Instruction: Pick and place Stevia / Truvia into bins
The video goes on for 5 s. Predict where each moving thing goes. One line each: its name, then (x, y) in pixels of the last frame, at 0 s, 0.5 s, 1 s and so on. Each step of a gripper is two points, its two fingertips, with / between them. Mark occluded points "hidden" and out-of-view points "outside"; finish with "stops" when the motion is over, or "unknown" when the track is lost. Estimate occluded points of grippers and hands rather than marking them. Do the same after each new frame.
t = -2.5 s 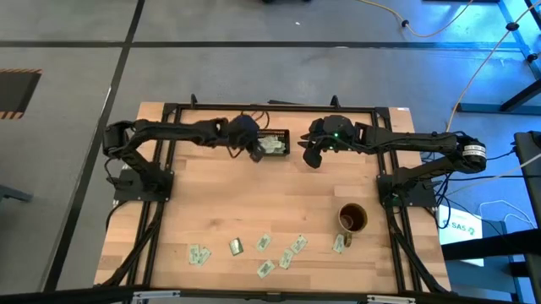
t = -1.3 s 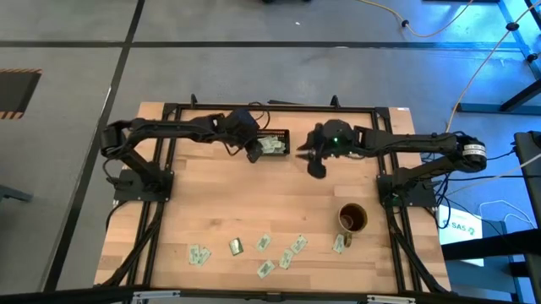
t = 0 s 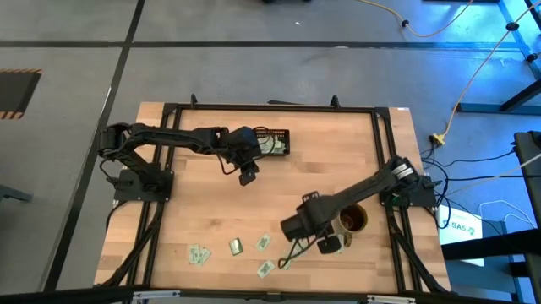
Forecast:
pale green sweetener packet: (339, 243) (339, 243) hidden hidden hidden hidden hidden hidden hidden hidden (264, 145)
robot's left gripper: (259, 169)/(259, 171) (259, 169)/(259, 171) (257, 170)/(257, 171) (257, 170)/(257, 171) (256, 170)/(257, 171) (256, 170)/(257, 171) (256, 170)/(257, 171) (256, 170)/(256, 172) (248, 168)/(248, 169) (238, 165)/(238, 166) (232, 175)/(232, 176)
robot's right gripper: (324, 229)/(322, 222) (329, 239)/(325, 233) (333, 246)/(329, 239) (336, 249)/(333, 242) (339, 249)/(335, 242) (337, 250)/(335, 244) (334, 251)/(333, 248) (332, 249)/(332, 249) (301, 226)/(301, 226) (272, 170)/(272, 170) (269, 139)/(269, 139)

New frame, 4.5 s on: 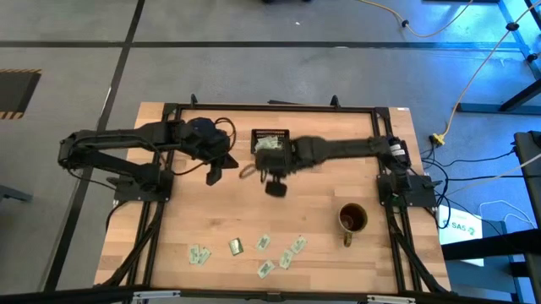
robot's left gripper: (238, 165)/(238, 166) (232, 175)/(232, 176) (231, 174)/(231, 175) (229, 177)/(229, 178) (202, 198)/(201, 202) (196, 222)/(193, 227) (197, 244)/(194, 249) (196, 246)/(193, 251) (194, 247)/(194, 247) (206, 226)/(206, 226) (234, 172)/(234, 172)
robot's right gripper: (272, 170)/(272, 170) (269, 139)/(269, 139) (273, 139)/(273, 138) (271, 142)/(273, 138) (260, 160)/(262, 155) (257, 161)/(259, 156) (256, 160)/(257, 156) (256, 160)/(258, 156) (256, 161)/(258, 156) (262, 176)/(263, 171) (273, 194)/(274, 189)

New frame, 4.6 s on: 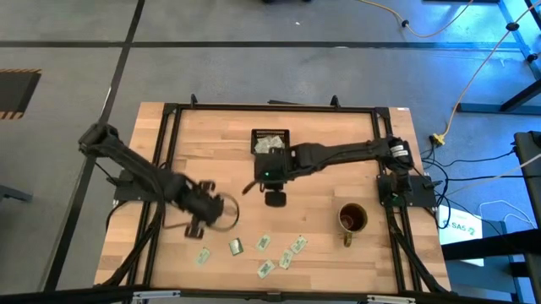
pale green sweetener packet: (298, 245) (298, 245) (298, 245) (298, 245) (298, 245) hidden hidden hidden (298, 209) (285, 160) (270, 145)
robot's left gripper: (212, 216)/(212, 216) (239, 164)/(239, 164) (257, 144)/(257, 144) (266, 143)/(266, 143) (264, 143)/(265, 145) (265, 143)/(266, 146) (268, 148)/(268, 151) (267, 149)/(267, 151) (260, 154)/(260, 156) (237, 170)/(237, 172) (220, 200)/(220, 202)
robot's right gripper: (265, 182)/(265, 177) (274, 197)/(275, 192) (284, 208)/(285, 203) (292, 225)/(293, 220) (296, 232)/(297, 227) (302, 241)/(303, 236) (304, 243)/(304, 240) (306, 241)/(306, 241) (303, 206)/(303, 206) (289, 159)/(289, 159) (280, 141)/(280, 141)

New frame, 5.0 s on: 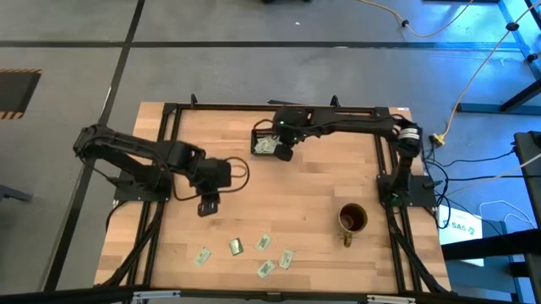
pale green sweetener packet: (202, 257) (202, 257) (202, 257) hidden hidden hidden hidden hidden hidden hidden (249, 164)
robot's left gripper: (220, 200)/(220, 202) (213, 214)/(213, 215) (210, 234)/(209, 239) (210, 244)/(209, 249) (208, 247)/(207, 252) (208, 247)/(207, 251) (206, 249)/(205, 253) (207, 250)/(207, 250) (208, 245)/(208, 245) (231, 207)/(231, 207) (247, 157)/(247, 157)
robot's right gripper: (280, 141)/(280, 141) (274, 141)/(274, 141) (272, 140)/(272, 139) (272, 141)/(273, 139) (272, 142)/(274, 138) (273, 143)/(275, 139) (274, 144)/(276, 139) (274, 143)/(276, 138) (276, 144)/(277, 139) (280, 175)/(279, 170) (281, 193)/(280, 187)

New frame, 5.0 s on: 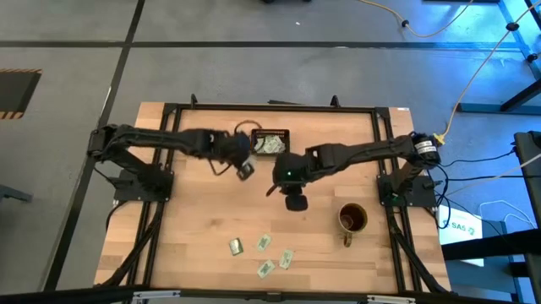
pale green sweetener packet: (249, 164) (260, 153) (268, 144) stops
robot's left gripper: (247, 157)/(247, 157) (259, 144)/(259, 144) (261, 141)/(261, 142) (260, 139)/(260, 139) (260, 139)/(262, 142) (261, 141)/(263, 143) (261, 141)/(263, 143) (261, 139)/(263, 142) (263, 130)/(265, 133) (264, 133)/(266, 136) (259, 137)/(260, 140)
robot's right gripper: (281, 193)/(280, 187) (285, 218)/(285, 212) (289, 234)/(290, 228) (286, 246)/(287, 240) (289, 255)/(289, 249) (293, 255)/(293, 249) (295, 253)/(295, 250) (295, 250)/(295, 250) (294, 249)/(294, 249) (299, 240)/(299, 240) (301, 216)/(301, 216)

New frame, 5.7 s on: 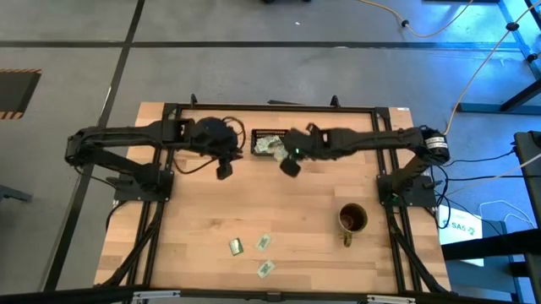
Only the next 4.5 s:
pale green sweetener packet: (281, 154) (271, 145) stops
creased green sweetener packet: (236, 247) (236, 247) (236, 247) (236, 247) (236, 247) (236, 247) (235, 246) (239, 227) (251, 180) (265, 143)
robot's left gripper: (243, 151)/(244, 155) (236, 179)/(236, 184) (237, 197)/(236, 202) (240, 211)/(239, 216) (236, 231)/(234, 234) (240, 237)/(236, 243) (236, 240)/(235, 242) (235, 231)/(235, 231) (249, 173)/(249, 173) (262, 136)/(262, 136)
robot's right gripper: (289, 150)/(289, 150) (280, 140)/(280, 140) (280, 142)/(280, 142) (278, 139)/(279, 137) (278, 137)/(279, 136) (278, 137)/(279, 136) (278, 137)/(279, 136) (281, 134)/(282, 132) (294, 155)/(295, 153) (291, 177)/(292, 175)

